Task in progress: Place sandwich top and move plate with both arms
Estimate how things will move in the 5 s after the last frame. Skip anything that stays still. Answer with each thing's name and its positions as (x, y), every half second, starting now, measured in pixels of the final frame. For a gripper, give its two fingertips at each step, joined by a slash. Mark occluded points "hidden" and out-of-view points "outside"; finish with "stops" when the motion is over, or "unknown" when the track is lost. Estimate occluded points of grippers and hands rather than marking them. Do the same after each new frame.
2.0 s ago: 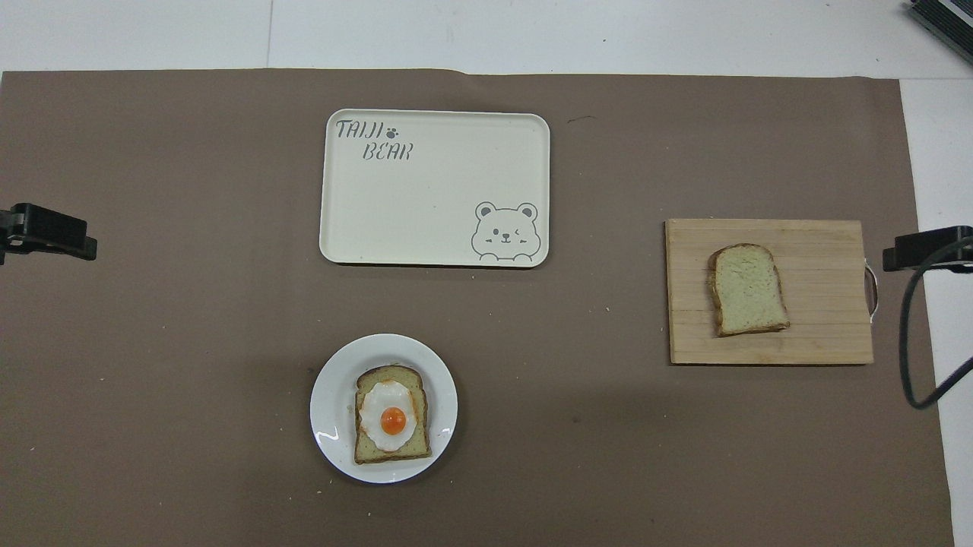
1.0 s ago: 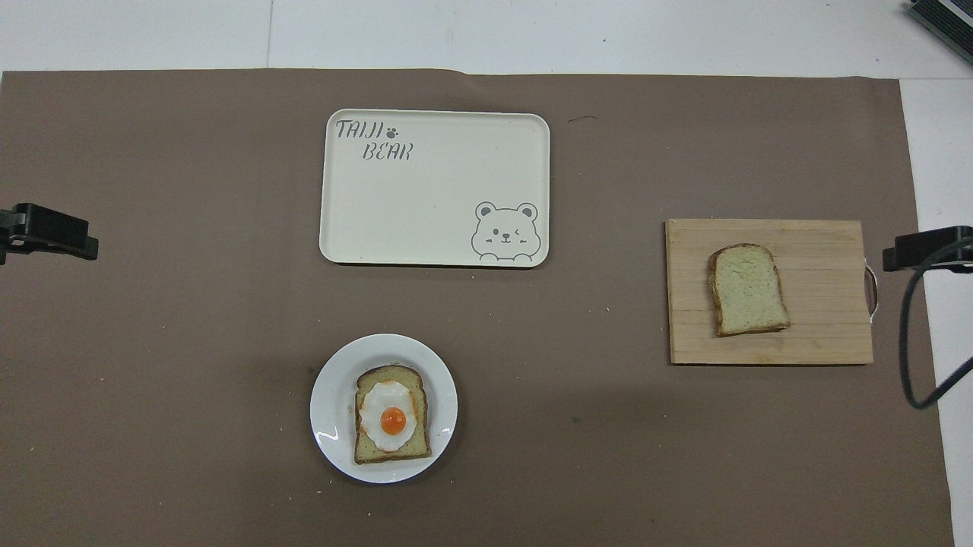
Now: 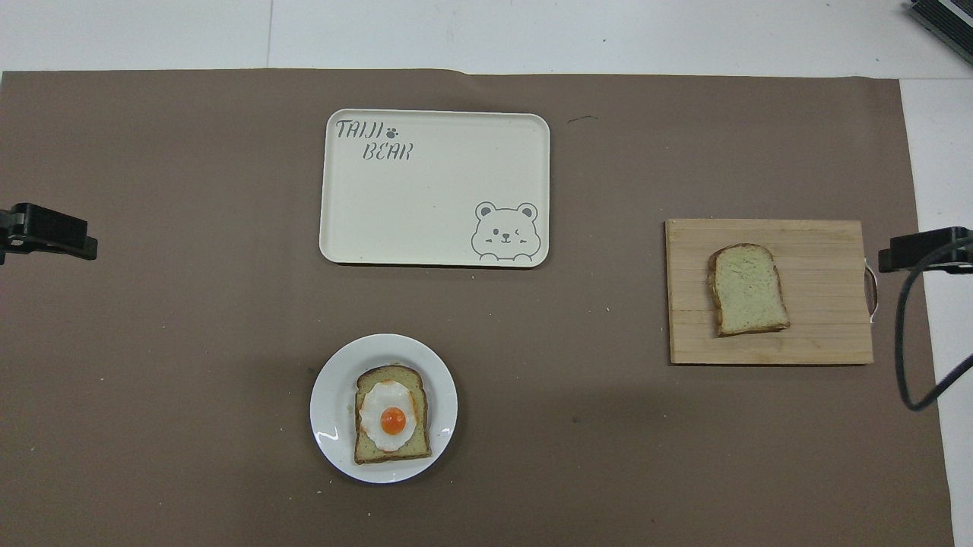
robot's right gripper: outside/(888, 260) (967, 272)/(877, 268) (911, 268)/(832, 264) (863, 254)/(795, 256) (839, 243)/(782, 249) (820, 251)/(770, 257) (799, 270)/(753, 278) (793, 278)/(750, 285) (776, 282)/(760, 284) (772, 281)/(768, 282) (772, 276)/(768, 276)

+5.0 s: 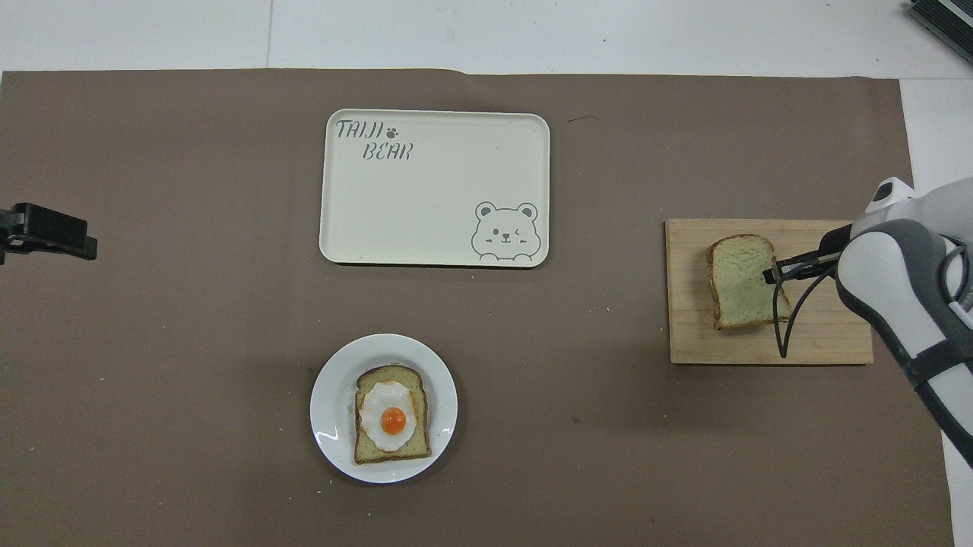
plain bread slice: (746, 283) (751, 281) (738, 279) (619, 291) (509, 319) (424, 363) (383, 392) (382, 395) (389, 399) stops
robot's left gripper: (85, 249)/outside (85, 249)/outside (85, 249)/outside (85, 249)/outside (85, 249)/outside (85, 249)/outside (85, 249)/outside (85, 249)/outside (85, 254)/outside (88, 277)/(10, 285) (112, 298)/(57, 303)
robot's right gripper: (772, 275)/(768, 276) (777, 271)/(773, 272) (740, 270)/(737, 271) (650, 282)/(645, 282) (543, 309)/(538, 310) (464, 352)/(459, 353) (417, 383)/(412, 384) (416, 386)/(411, 387) (420, 389)/(415, 390) (416, 393)/(411, 394) (428, 393)/(398, 398)

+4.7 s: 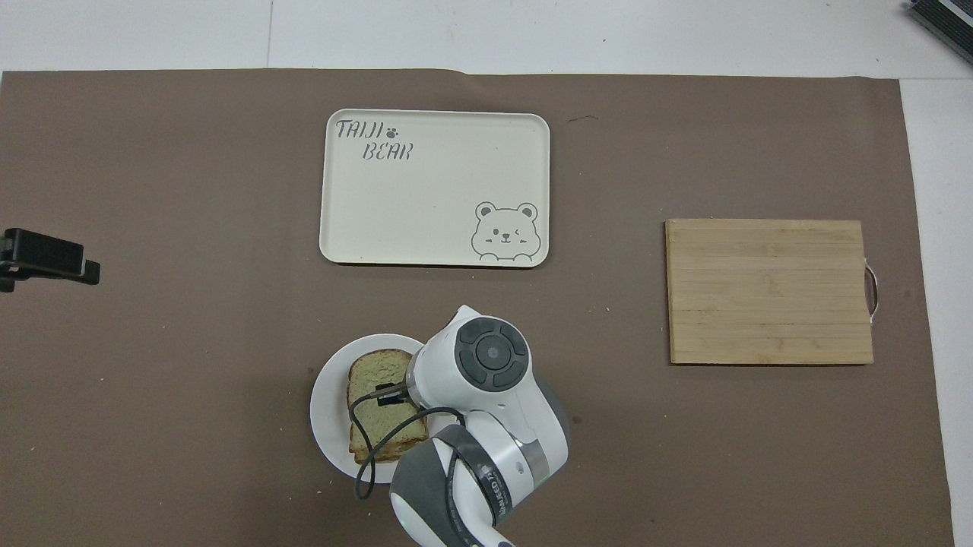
plain bread slice: (388, 401) (386, 403) (385, 404) (385, 404) (385, 404) (389, 405) (393, 398) (386, 345) (387, 273) (398, 207) (420, 174)
round white plate: (383, 409) (383, 409) (383, 409) (383, 409) (383, 409) (387, 410) (388, 403) (382, 350) (384, 280) (395, 215) (416, 182)
bread slice with fried egg: (391, 415) (391, 415) (391, 415) (391, 415) (391, 415) (395, 416) (397, 410) (390, 358) (394, 289) (406, 224) (427, 190)
robot's left gripper: (87, 290)/(20, 297) (141, 309)/(92, 314) (205, 340)/(163, 339) (273, 382)/(242, 376) (326, 410)/(298, 402) (329, 416)/(326, 415) (328, 412)/(327, 411) (317, 362)/(316, 363) (320, 264)/(319, 265) (335, 198)/(334, 199) (359, 200)/(358, 201)
robot's right gripper: (417, 395)/(409, 396) (437, 387)/(388, 396) (497, 327)/(438, 333) (601, 293)/(536, 295) (683, 277)/(610, 272) (760, 263)/(682, 250) (887, 263)/(804, 238) outside/(932, 254) outside/(911, 264) (969, 282)/(877, 273) (970, 285)/(878, 278)

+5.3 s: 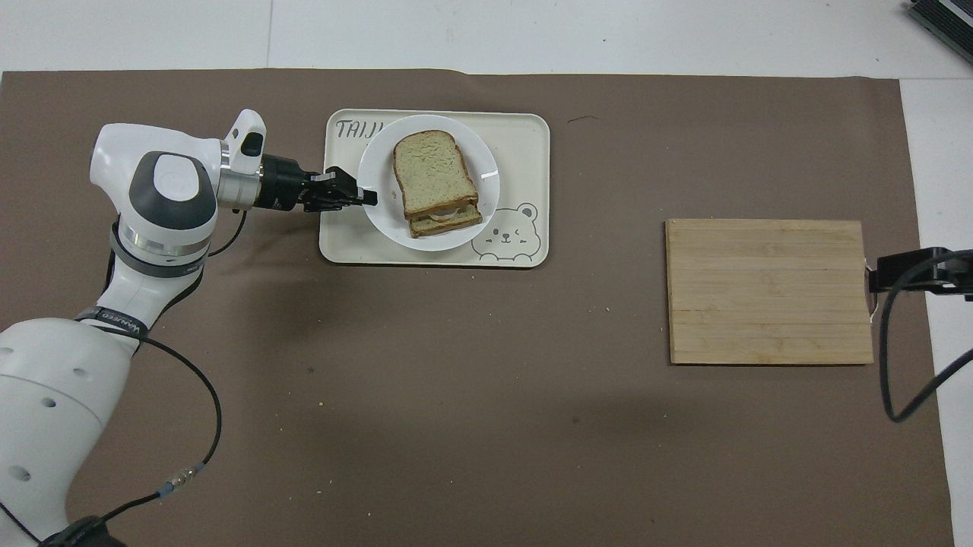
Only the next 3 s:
robot's left gripper: (371, 198)/(370, 199) (370, 188)/(359, 196) (299, 159)/(264, 176) (225, 164)/(168, 175) (122, 198)/(43, 205) (58, 249)/outside (58, 251)/outside

